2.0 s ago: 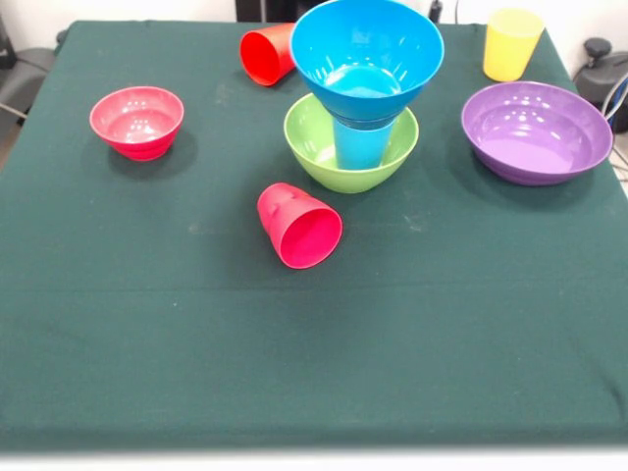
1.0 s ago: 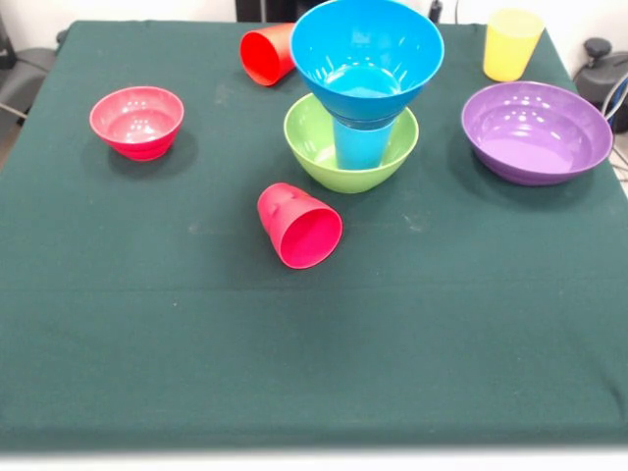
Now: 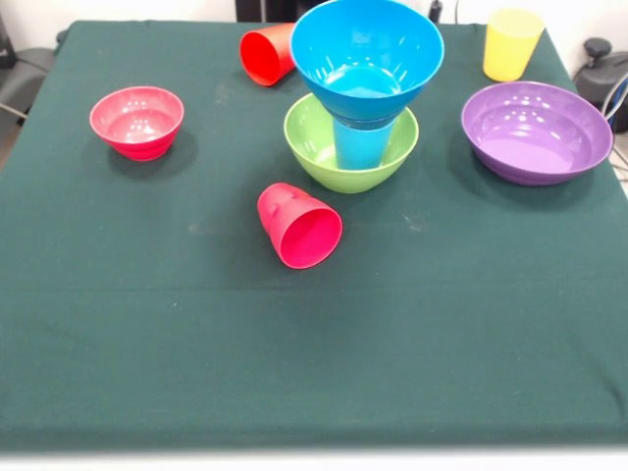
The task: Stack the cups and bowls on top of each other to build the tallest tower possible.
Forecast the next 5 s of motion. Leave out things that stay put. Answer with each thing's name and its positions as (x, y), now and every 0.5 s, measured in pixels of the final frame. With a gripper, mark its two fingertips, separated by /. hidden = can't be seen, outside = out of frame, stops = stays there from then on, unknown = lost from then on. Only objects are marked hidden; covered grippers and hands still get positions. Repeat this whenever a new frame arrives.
large yellow bowl: hidden hidden hidden hidden hidden hidden (185, 1) (176, 3) (171, 4) stops
robot gripper: outside outside outside outside outside outside (207, 0)/(212, 1) (200, 0)/(204, 6) (197, 2)/(202, 10) (198, 6)/(203, 14) (201, 10)/(206, 19)

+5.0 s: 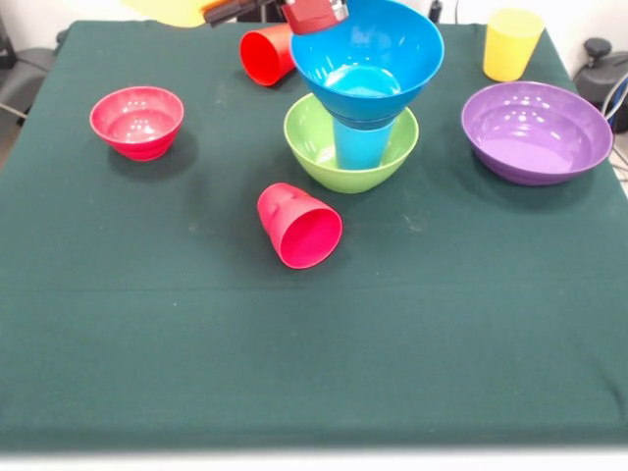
large yellow bowl: (171, 6) (181, 10) (202, 9) (220, 7) (228, 5) (237, 5) (249, 8) (259, 10) (266, 11) (272, 12) (275, 11)
robot gripper: (201, 10)/(206, 19) (214, 21)/(219, 31) (232, 20)/(237, 30) (245, 12)/(249, 21) (251, 6)/(256, 14) (264, 4)/(270, 13) (281, 12)/(287, 21) (290, 20)/(296, 30) (299, 24)/(305, 34) (306, 26)/(313, 36) (309, 25)/(316, 35)

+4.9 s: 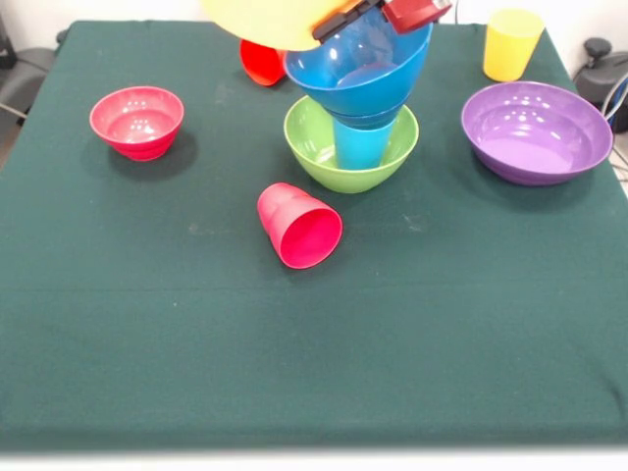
large yellow bowl: (275, 12) (278, 10) (282, 9) (290, 9) (309, 12) (319, 16) (316, 17) (317, 20) (319, 21) (324, 22) (326, 23)
robot gripper: (308, 27)/(315, 36) (312, 21)/(319, 31) (316, 15)/(323, 25) (325, 16)/(332, 26) (348, 25)/(356, 34) (358, 32)/(366, 43) (357, 34)/(365, 45) (359, 39)/(367, 52) (363, 40)/(371, 53) (371, 41)/(379, 54) (376, 42)/(385, 57)

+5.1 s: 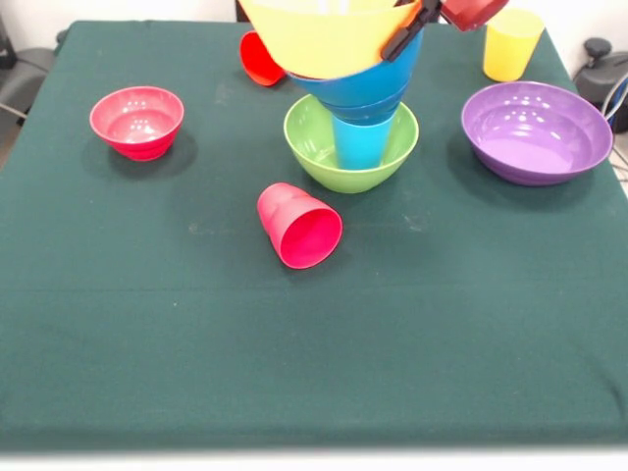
large yellow bowl: (327, 24) (333, 27) (323, 33) (320, 35) (297, 41) (309, 79) (309, 79) (310, 79) (308, 80) (283, 95) (258, 61)
large blue bowl: (354, 54) (358, 56) (348, 62) (345, 65) (331, 71) (324, 111) (324, 111) (325, 111) (323, 112) (307, 128) (302, 96)
small dark blue bowl: (362, 96) (365, 97) (359, 99) (356, 100) (346, 102) (339, 127) (339, 127) (340, 127) (339, 128) (328, 140) (339, 115)
light blue cup: (361, 136) (362, 136) (359, 138) (358, 138) (353, 139) (349, 148) (349, 148) (349, 148) (349, 149) (344, 152) (375, 136)
robot gripper: (377, 42)/(386, 57) (390, 40)/(399, 59) (386, 38)/(396, 65) (384, 35)/(398, 67) (365, 37)/(410, 80) (369, 43)/(414, 81) (369, 44)/(414, 81) (370, 43)/(415, 81) (368, 45)/(413, 82) (345, 66)/(391, 103) (319, 80)/(336, 97)

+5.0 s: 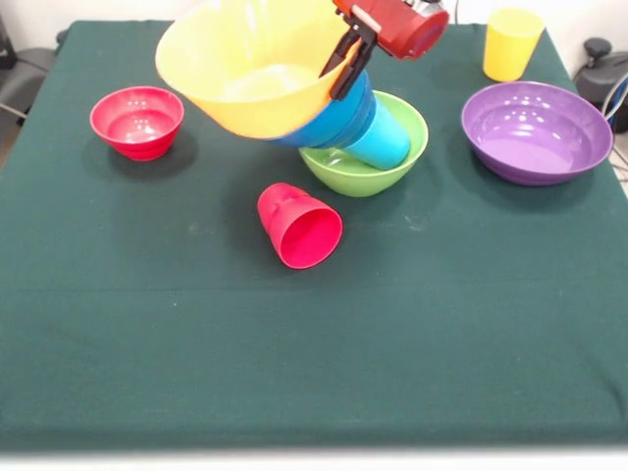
large yellow bowl: (258, 61) (256, 60) (256, 60) (257, 59) (261, 48) (284, 25) (304, 17) stops
large blue bowl: (302, 96) (300, 94) (300, 94) (301, 94) (301, 87) (306, 71) (309, 68) stops
small dark blue bowl: (339, 115) (338, 114) (338, 114) (338, 114) (336, 110) (334, 103) stops
robot gripper: (319, 80)/(336, 97) (316, 79)/(333, 95) (316, 79)/(333, 95) (318, 79)/(334, 95) (314, 59)/(327, 82) (317, 28)/(325, 53) (337, 24)/(346, 45) (342, 24)/(351, 46) (343, 23)/(352, 45) (342, 23)/(351, 45) (341, 18)/(350, 41)

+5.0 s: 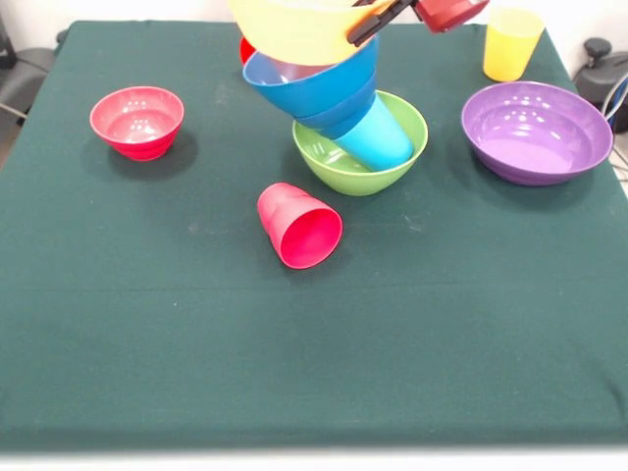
large yellow bowl: (308, 15) (268, 47) (184, 123) (157, 160) (155, 166) (155, 166) (155, 166) (155, 166) (155, 166) (155, 166) (150, 145)
large blue bowl: (310, 68) (305, 77) (259, 85) stops
small pink-red bowl: (137, 123) (137, 123) (116, 108) (128, 91) (118, 101) (117, 103) (117, 103) (117, 103) (117, 103) (117, 103) (109, 92)
orange-red cup: (274, 53) hidden (280, 48) (286, 40) (290, 38) (290, 38) hidden hidden hidden hidden hidden
robot gripper: (341, 18)/(350, 41) (328, 10)/(359, 59) (327, 11)/(359, 59) (327, 11)/(359, 59) (317, 18)/(350, 67) (191, 136)/(228, 187) (106, 207)/(139, 253) (154, 227)/(191, 270) (186, 254)/(228, 292) (182, 254)/(218, 286) (190, 230)/(224, 255)

